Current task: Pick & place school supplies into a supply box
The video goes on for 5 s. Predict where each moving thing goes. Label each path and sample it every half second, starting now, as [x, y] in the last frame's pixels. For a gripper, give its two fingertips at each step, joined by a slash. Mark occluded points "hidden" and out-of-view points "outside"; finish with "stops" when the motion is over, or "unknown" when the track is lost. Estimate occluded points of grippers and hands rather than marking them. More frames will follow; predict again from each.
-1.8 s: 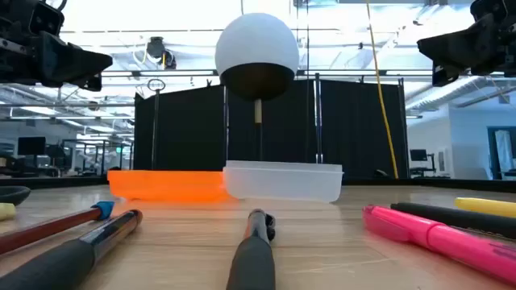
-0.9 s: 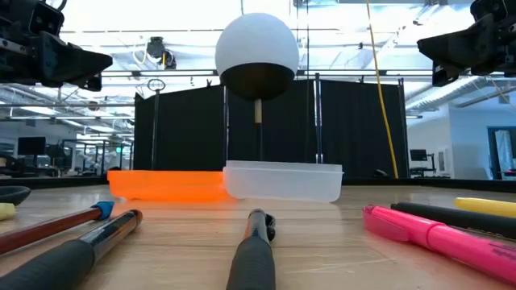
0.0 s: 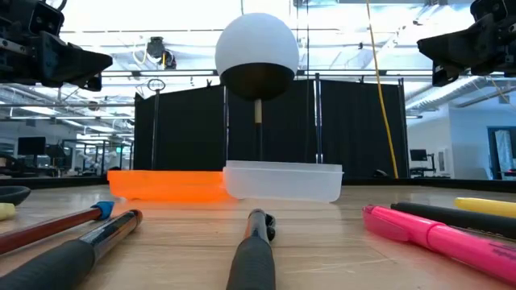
robot's left gripper: [110, 60]/[108, 59] [110, 60]/[108, 59] [110, 60]/[108, 59] [110, 60]/[108, 59] [110, 60]/[108, 59] [110, 52]/[108, 51] [120, 56]/[119, 54] [113, 31]/[112, 29] [125, 74]/[126, 73] [65, 101]/[68, 100] outside/[7, 158]

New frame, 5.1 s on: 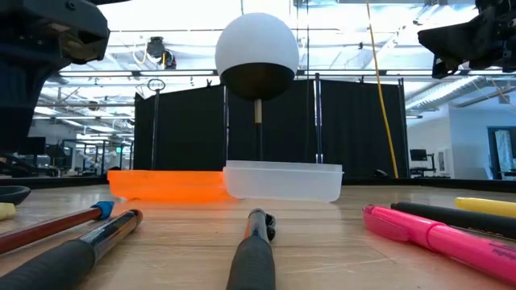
black pen: [10, 195] [10, 195] [12, 183] [13, 171] [64, 106] [231, 63] [278, 129] [282, 151] [283, 157] [284, 160] hidden
robot's left gripper: outside/[8, 158] outside outside outside [67, 116]/[75, 115] [273, 45]/[279, 39] [299, 138]/[305, 135] [285, 150]/[291, 148] [284, 153]/[290, 152] [287, 178]/[293, 177] [285, 172]/[303, 168]
robot's right gripper: [428, 46]/[428, 46] [428, 48]/[428, 48] [428, 48]/[428, 48] [428, 48]/[428, 48] [428, 48]/[428, 48] [428, 51]/[428, 51] [428, 57]/[428, 57] stops

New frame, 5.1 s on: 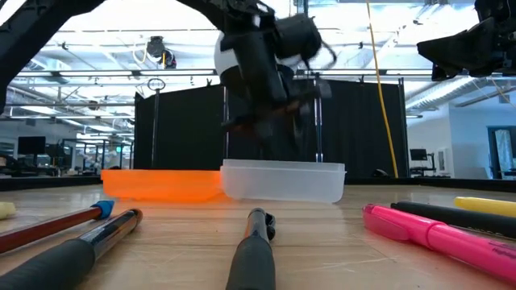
yellow highlighter: [492, 208] [492, 208] [492, 208] [492, 208] [492, 208] [492, 208] [492, 208] [492, 208] [492, 208] [492, 208] [479, 208]
robot's left gripper: [287, 162]/[306, 156] outside [169, 24]/[169, 24] [144, 82]/[144, 82] [143, 84]/[142, 84] [149, 65]/[148, 64] [149, 56]/[148, 55] [149, 61]/[148, 60] [149, 64]/[148, 63] stops
robot's right gripper: [428, 58]/[428, 58] [428, 57]/[428, 57] [428, 55]/[428, 55] [427, 41]/[427, 41] [420, 41]/[420, 41] [374, 8]/[374, 8] outside outside outside outside outside

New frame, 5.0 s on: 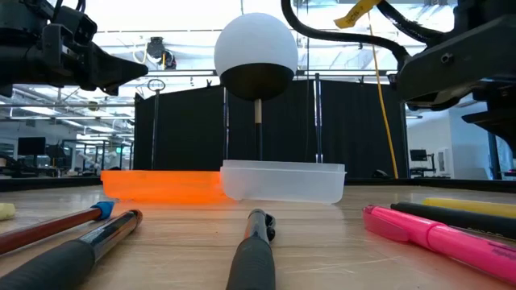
yellow highlighter: [479, 208] [446, 97] [304, 69] [264, 124] [264, 161] hidden hidden hidden hidden hidden hidden
robot's left gripper: [149, 68]/[148, 67] [149, 67]/[148, 66] [149, 67]/[148, 66] [149, 68]/[148, 67] [149, 69]/[148, 68] [149, 69]/[148, 68] [149, 70]/[148, 69] [149, 65]/[148, 64] [153, 76]/[152, 75] [153, 85]/[153, 84] [152, 77]/[152, 76]
robot's right gripper: outside [503, 100]/[508, 101] [280, 51]/[282, 53] [265, 135]/[267, 136] [272, 173]/[274, 174] [279, 192]/[285, 194] [276, 105]/[292, 116] [322, 15]/[326, 22] [366, 59]/[366, 59] [399, 53]/[399, 53] [410, 51]/[410, 51]

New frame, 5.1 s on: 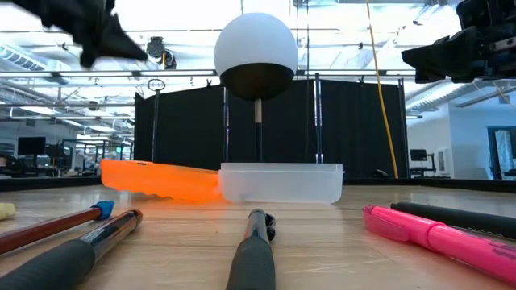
pink pencil with yellow eraser cap: [4, 211] [4, 211] [4, 211] [4, 211] hidden hidden hidden [119, 35] [247, 82] [259, 121] [272, 160]
robot's left gripper: [152, 59]/[152, 59] [95, 58]/[95, 58] outside [0, 137]/[35, 130] outside/[19, 209] outside/[14, 239] [9, 229]/[15, 229] [202, 37]/[204, 35] [280, 90]/[282, 88] [297, 157]/[299, 156] [295, 164]/[298, 163]

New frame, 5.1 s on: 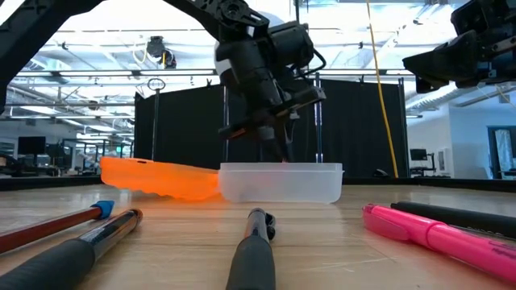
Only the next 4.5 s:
clear supply box with orange lid: [222, 180] [218, 182] [218, 182] [218, 182] [218, 182] [217, 182] [214, 181] [210, 181] [207, 181] [204, 181]
pink pencil with yellow eraser cap: [274, 168] [264, 167] [258, 176] [258, 176] [258, 176] [256, 175] [252, 174] [248, 174] [243, 172] [240, 169]
robot's left gripper: [291, 166]/[297, 164] [284, 157]/[298, 151] [273, 130]/[288, 122] [283, 134]/[296, 130] [285, 156]/[298, 154] [270, 169]/[286, 168] [275, 173]/[291, 170] [285, 172]/[291, 171] [286, 173]/[288, 173] [272, 169]/[274, 168]

